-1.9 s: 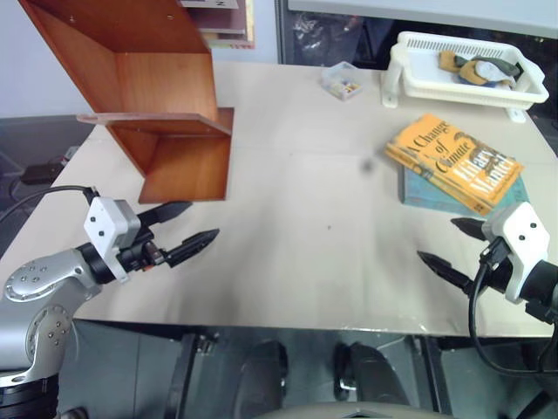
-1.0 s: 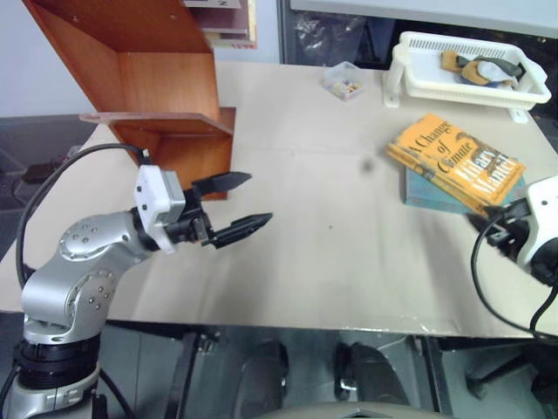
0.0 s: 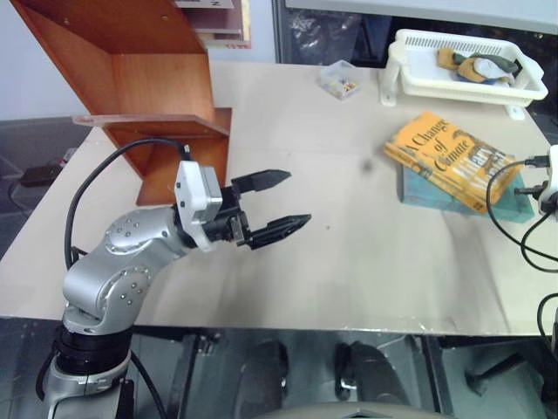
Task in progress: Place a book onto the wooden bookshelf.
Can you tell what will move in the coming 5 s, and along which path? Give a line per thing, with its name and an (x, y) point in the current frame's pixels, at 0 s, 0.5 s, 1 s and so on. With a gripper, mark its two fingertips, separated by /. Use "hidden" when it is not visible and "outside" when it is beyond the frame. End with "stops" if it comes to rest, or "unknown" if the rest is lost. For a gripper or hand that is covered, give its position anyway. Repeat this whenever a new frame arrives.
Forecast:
orange book: (454, 163) (448, 160) (445, 162) (444, 162) (445, 153) (441, 151) (433, 146) (425, 141) (418, 149) (411, 157) (410, 164)
teal book: (465, 185) (459, 182) (456, 185) (456, 185) (458, 182) (453, 182) (435, 178) (418, 173) stops
right gripper: (524, 185)/(514, 191) (518, 183)/(509, 189) (499, 201)/(491, 206) (470, 221)/(464, 224) (512, 199)/(506, 202) (509, 197)/(503, 200) (480, 204)/(475, 207) (452, 200)/(447, 203) (436, 183)/(431, 186) (420, 166)/(415, 170) (419, 171)/(408, 178)

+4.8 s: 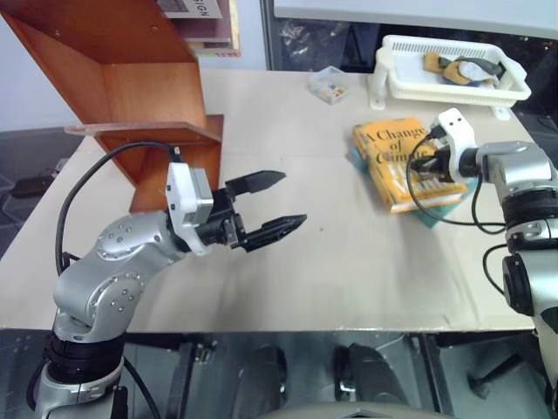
orange book: (408, 163) (413, 166) (419, 168) (422, 169) (423, 169) (425, 169) (429, 167) (403, 147) (351, 111) (300, 84) (218, 91)
teal book: (413, 175) (419, 175) (426, 175) stops
left gripper: (286, 174)/(307, 216) (324, 169)/(328, 203) (362, 164)/(348, 189) (391, 165)/(373, 186) (393, 170)/(380, 186) (395, 174)/(387, 186) (399, 173)/(394, 183) (370, 158)/(368, 167) (307, 129)/(306, 136) (253, 83)/(255, 94) (176, 85)/(179, 96)
right gripper: (414, 162)/(409, 166) (427, 184)/(406, 196) (440, 206)/(404, 227) (451, 217)/(407, 240) (458, 213)/(411, 234) (465, 209)/(414, 228) (466, 201)/(413, 221) (464, 195)/(414, 218) (463, 190)/(418, 216) (443, 176)/(406, 209) (413, 154)/(385, 199)

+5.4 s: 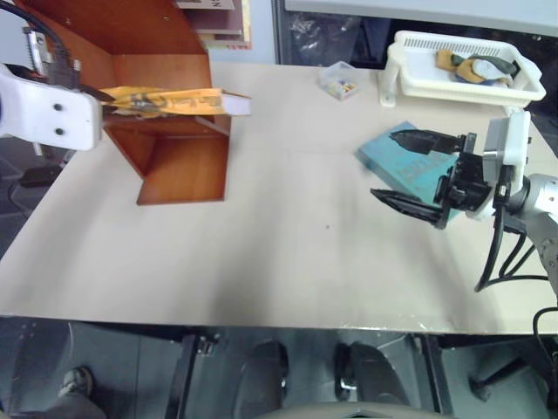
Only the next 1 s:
left gripper: (115, 98)/(118, 108) (113, 93)/(126, 130) (208, 148)/(223, 175)
right gripper: (389, 134)/(370, 189) (387, 120)/(365, 170) (391, 148)/(371, 189)

